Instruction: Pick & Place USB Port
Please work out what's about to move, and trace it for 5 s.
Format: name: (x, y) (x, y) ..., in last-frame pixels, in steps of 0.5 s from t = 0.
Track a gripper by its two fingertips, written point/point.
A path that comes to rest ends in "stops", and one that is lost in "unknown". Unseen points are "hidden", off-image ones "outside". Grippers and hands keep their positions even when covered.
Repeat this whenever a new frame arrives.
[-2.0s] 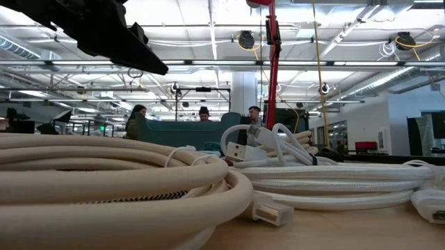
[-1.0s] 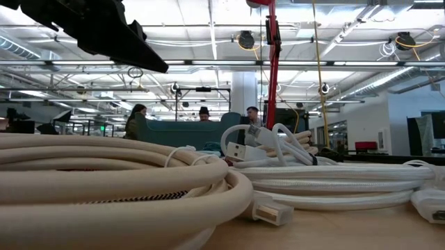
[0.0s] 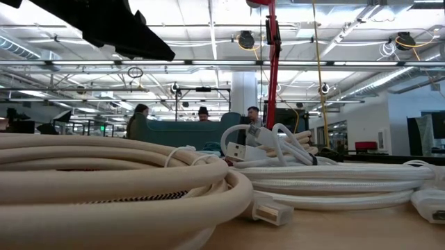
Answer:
robot's left gripper: (174, 55)/(170, 50) (166, 51)/(160, 44) (144, 117)/(147, 115) (99, 151)/(104, 146) (183, 11)/outside (223, 1)/outside (177, 102)/(177, 104) (161, 132)/(160, 140) (153, 153)/(154, 161) (139, 158)/(139, 159) (153, 151)/(150, 153)
robot's right gripper: outside (276, 70)/(277, 77) (267, 86)/(267, 92) (263, 92)/(262, 97) (263, 91)/(262, 96) (268, 100)/(267, 105) (274, 109)/(273, 113) stops

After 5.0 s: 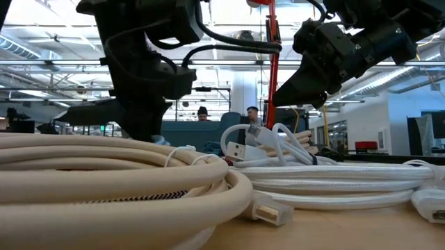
light blue coiled cable: (138, 147) hidden hidden hidden (96, 140) hidden hidden hidden hidden hidden hidden
robot's left gripper: (153, 151)/(150, 153) (163, 135)/(154, 146) (104, 137)/(107, 146) (92, 153)/(100, 163) (89, 170)/(90, 172) (93, 155)/(93, 158) (115, 111)/(114, 116) (142, 118)/(132, 123) (128, 146)/(116, 152) (127, 158)/(116, 165) (129, 159)/(124, 163)

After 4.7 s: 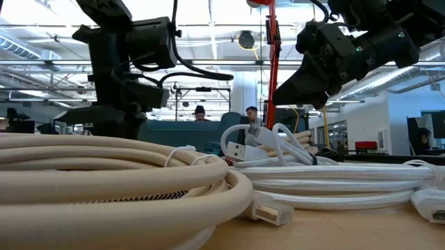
light blue coiled cable: hidden hidden hidden hidden hidden (143, 90) (162, 64) (178, 67) (198, 86) (201, 107) (202, 119)
robot's left gripper: (131, 159)/(121, 165) (123, 157)/(115, 163) (129, 151)/(113, 163) (131, 154)/(117, 163) (123, 165)/(118, 167) (132, 132)/(130, 133) (172, 68)/(172, 69) (183, 69)/(184, 69) (200, 90)/(200, 91) (200, 111)/(200, 112) (203, 120)/(203, 121)
robot's right gripper: (271, 106)/(271, 110) (271, 106)/(271, 110) (271, 106)/(271, 110) (271, 106)/(271, 110) (271, 106)/(271, 110) (271, 106)/(271, 110) (270, 106)/(271, 110) (270, 106)/(271, 110) (271, 108)/(271, 112) (277, 115)/(278, 120) (277, 113)/(277, 117)

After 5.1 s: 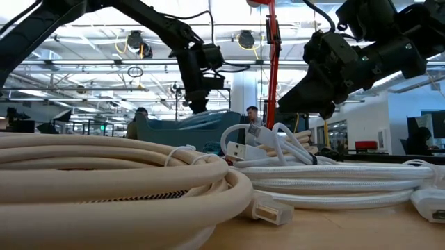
robot's left gripper: (203, 124)/(203, 124) (209, 135)/(209, 136) (204, 144)/(204, 145) (201, 141)/(202, 144) (201, 83)/(203, 84) (206, 22)/(203, 12) (170, 16)/(157, 1) (156, 86)/(150, 76) (159, 136)/(150, 134) (157, 158)/(146, 158) (148, 159)/(137, 161)

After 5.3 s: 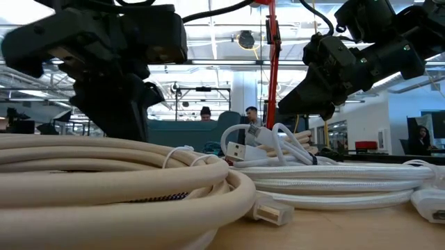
dark red coiled cable: (87, 172) (87, 172) (97, 172) (143, 130) (201, 40) (217, 1) (216, 3) (215, 5) (219, 9) (227, 16) (236, 24)
robot's left gripper: (146, 161)/(145, 161) (154, 160)/(143, 161) (147, 196)/(134, 204) (170, 146)/(169, 147) (202, 26)/(202, 26) outside (234, 0)/(235, 0) outside outside outside (207, 15)/(208, 13)
robot's right gripper: (277, 115)/(278, 119) (277, 114)/(277, 119) (277, 115)/(278, 119) (276, 114)/(277, 118) (266, 45)/(264, 53) outside outside/(234, 4) outside/(234, 7) outside/(234, 6) outside/(235, 3) (239, 11)/(239, 13)

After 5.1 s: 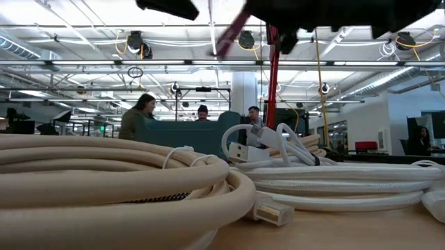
dark red coiled cable: (238, 25) (370, 40) hidden hidden hidden hidden hidden hidden hidden hidden hidden
robot's left gripper: (197, 18)/(199, 16) (180, 31)/(183, 31) (179, 32)/(182, 31) (179, 34)/(182, 33) (179, 34)/(182, 33) (180, 34)/(182, 33) (180, 34)/(182, 33) (180, 34)/(182, 33) (180, 34)/(182, 33) (178, 36)/(180, 36) (173, 42)/(175, 41)
robot's right gripper: (246, 16)/(246, 17) (369, 36)/(369, 38) outside outside outside outside outside outside outside/(351, 6) (294, 25)/(292, 36) (304, 57)/(292, 73)

